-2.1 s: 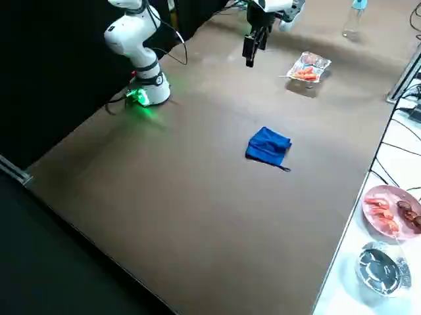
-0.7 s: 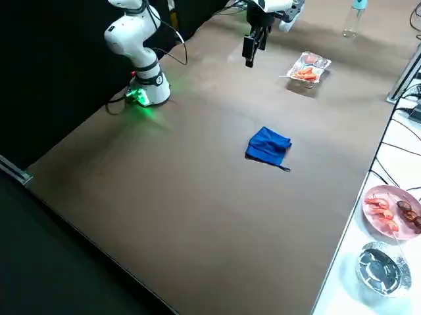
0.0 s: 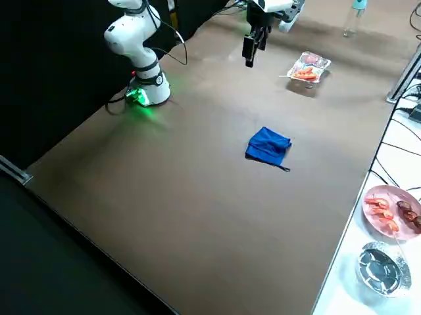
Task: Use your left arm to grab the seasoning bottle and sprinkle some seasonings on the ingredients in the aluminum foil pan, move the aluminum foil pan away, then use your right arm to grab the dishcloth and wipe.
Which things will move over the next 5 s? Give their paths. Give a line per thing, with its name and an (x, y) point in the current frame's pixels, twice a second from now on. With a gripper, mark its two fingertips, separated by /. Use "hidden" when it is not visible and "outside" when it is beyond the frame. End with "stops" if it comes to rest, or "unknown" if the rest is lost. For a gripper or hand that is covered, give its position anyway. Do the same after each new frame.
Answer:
clear seasoning bottle with blue cap: (355, 17) (355, 17) (355, 17) (355, 17) (355, 17) (355, 17) (355, 16) (355, 16) (355, 13) (352, 8) (345, 5)
right gripper: outside outside outside (350, 8)/(365, 12) (351, 8)/(365, 12) (352, 7)/(364, 11) (353, 6)/(364, 10) (354, 6)/(364, 9) (353, 4)/(364, 6) (353, 0)/(362, 2) outside

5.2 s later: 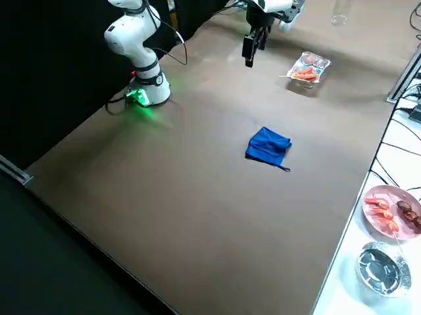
clear seasoning bottle with blue cap: (343, 3) (341, 6) (338, 9) (337, 12) (337, 18) (338, 20) (338, 21) (336, 21) (336, 15) (337, 5) (345, 2)

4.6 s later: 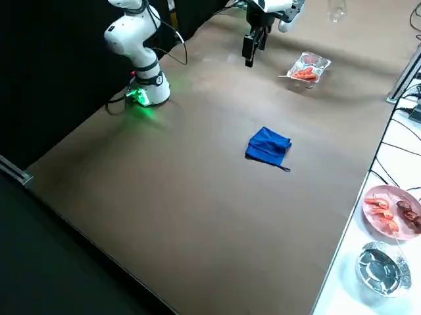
clear seasoning bottle with blue cap: (337, 3) (347, 2) (357, 1) (366, 5) (366, 10) (364, 15) (363, 18) stops
left gripper: (249, 66)/(262, 49) (250, 66)/(262, 49) (251, 66)/(263, 49) (251, 66)/(263, 49) (252, 67)/(264, 50) (253, 69)/(265, 52) (253, 70)/(265, 53) (254, 70)/(266, 53) (255, 72)/(267, 55) (257, 74)/(269, 57) (258, 75)/(270, 58)

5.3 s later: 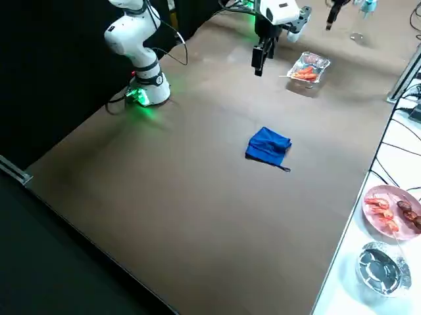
aluminum foil pan with shrimp: (309, 68) (308, 69) (308, 69) (308, 70) hidden hidden hidden hidden (254, 54) stops
blue dishcloth: (268, 147) (268, 147) (268, 147) (268, 147) (268, 147) (268, 147) (268, 147) (268, 146) (271, 137) (279, 113) (284, 96)
left gripper: (258, 75)/(270, 58) (259, 78)/(270, 61) (260, 81)/(270, 64) (262, 88)/(271, 72) (267, 114)/(274, 101) (271, 135)/(276, 126) (270, 138)/(273, 131) (268, 141)/(271, 137) (271, 132)/(273, 129) (281, 106)/(283, 103) (287, 88)/(288, 86)
right gripper: (328, 30)/(331, 22) (321, 41)/(324, 35) (315, 52)/(317, 48) (307, 60)/(308, 56) (292, 50)/(294, 47) (280, 42)/(282, 40) (279, 40)/(282, 37) (278, 39)/(281, 35) (288, 33)/(293, 27) (313, 19)/(322, 11) outside

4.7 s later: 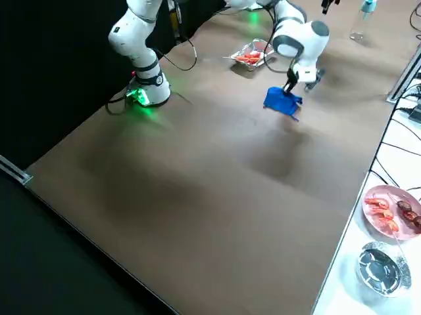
blue dishcloth: (282, 102) (286, 90) (291, 79) (294, 75) (297, 85) (298, 84) (298, 83) (295, 87) (287, 100) (279, 116) (267, 140)
left gripper: (285, 93)/(287, 91) (288, 84)/(290, 82) (291, 74)/(293, 73) (294, 72)/(296, 70) (297, 81)/(299, 79) (298, 81)/(299, 79) (298, 80)/(300, 78) (296, 83)/(298, 81) (290, 95)/(291, 93) (282, 109)/(284, 107) (271, 134)/(273, 132)

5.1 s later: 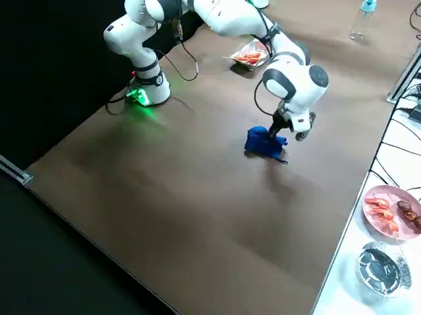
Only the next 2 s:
blue dishcloth: (265, 143) (264, 147) (262, 150) stops
left gripper: (269, 138)/(271, 135) (270, 132)/(274, 128) (271, 126)/(276, 120) (270, 110)/(277, 100) (265, 70)/(274, 56)

